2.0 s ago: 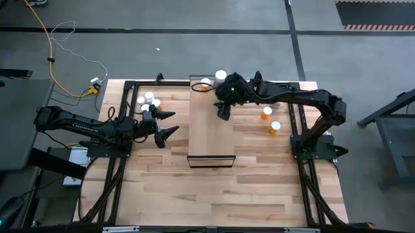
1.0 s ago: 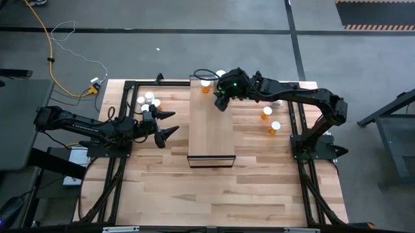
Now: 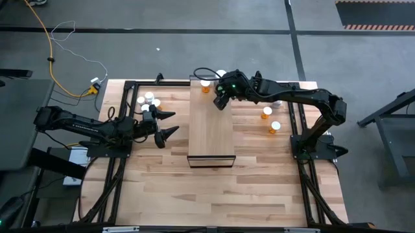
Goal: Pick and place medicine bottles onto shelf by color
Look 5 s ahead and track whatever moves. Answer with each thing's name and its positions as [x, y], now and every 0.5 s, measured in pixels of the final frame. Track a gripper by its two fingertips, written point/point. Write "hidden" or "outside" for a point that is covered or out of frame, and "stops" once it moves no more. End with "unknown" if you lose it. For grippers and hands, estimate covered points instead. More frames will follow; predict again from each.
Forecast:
robot's right gripper: [215, 92]/[221, 86] [216, 92]/[222, 86] [216, 93]/[222, 86] [216, 93]/[222, 86] [215, 92]/[224, 80] [238, 111]/[245, 98] [246, 118]/[249, 105] [243, 115]/[249, 104] [260, 118]/[273, 115] [267, 123]/[281, 120] [267, 125]/[279, 123]

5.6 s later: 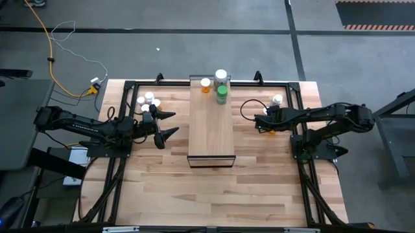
orange pill bottle with white cap: [274, 127] hidden hidden hidden hidden hidden hidden hidden [209, 95] stops
robot's right gripper: [270, 124]/[277, 123] [264, 120]/[272, 118] [240, 113]/[247, 108] [209, 115]/[214, 107] [199, 103]/[203, 96] [203, 93]/[208, 87] [203, 94]/[207, 88] [203, 94]/[209, 87] [201, 94]/[207, 85] [201, 91]/[207, 81] [225, 114]/[231, 103]

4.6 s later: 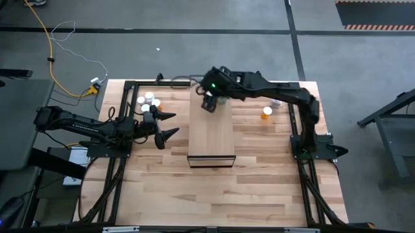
robot's left gripper: [176, 115]/[179, 128] [176, 115]/[179, 129] [176, 115]/[179, 129] [161, 105]/[172, 111] [147, 106]/[160, 110] [142, 105]/[155, 108] [142, 108]/[154, 110] [142, 108]/[154, 110] [144, 108]/[152, 109] [146, 110]/[153, 111] [154, 115]/[161, 117]
robot's right gripper: [204, 95]/[210, 84] [230, 117]/[235, 106] [241, 119]/[244, 108] [242, 113]/[247, 104] stops

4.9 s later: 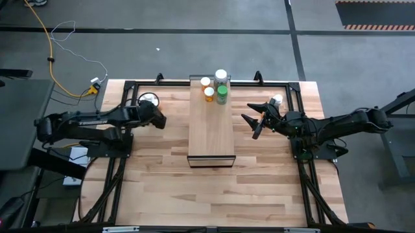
orange pill bottle with white cap: hidden [170, 106] [187, 97] [196, 93] stops
robot's left gripper: [151, 114]/[158, 117] [165, 104]/[171, 108] [186, 93]/[191, 99] [197, 90]/[201, 96] [197, 88]/[202, 94] [197, 86]/[203, 94] [189, 76]/[197, 86] [185, 103]/[188, 114] [172, 113]/[174, 125] [173, 118]/[173, 131] [173, 117]/[174, 129]

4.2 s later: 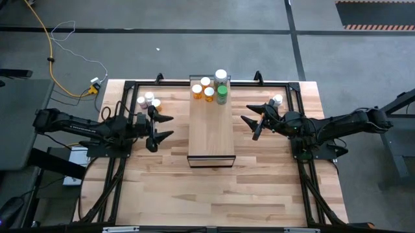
robot's right gripper: [241, 116]/[246, 106] [241, 116]/[246, 107] [247, 106]/[256, 100] [264, 104]/[274, 104] [263, 105]/[273, 103] [261, 105]/[275, 103] [257, 110]/[271, 106] [263, 109]/[277, 109] [259, 110]/[273, 109] [261, 111]/[275, 111] [264, 111]/[273, 110]

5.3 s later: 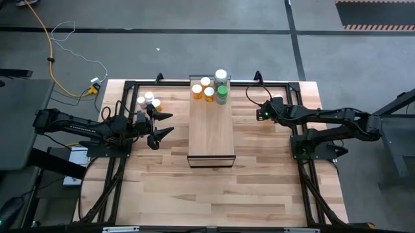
orange pill bottle with white cap: [267, 113] [258, 111] [250, 109] hidden hidden hidden hidden hidden [202, 99] stops
robot's right gripper: [264, 111]/[273, 110] [262, 109]/[270, 108] [248, 109]/[255, 105] [225, 116]/[230, 109] [202, 110]/[208, 103] [201, 100]/[207, 94] [199, 102]/[205, 96] [199, 101]/[205, 95] [199, 100]/[208, 91] [199, 108]/[207, 95] [226, 118]/[235, 105]

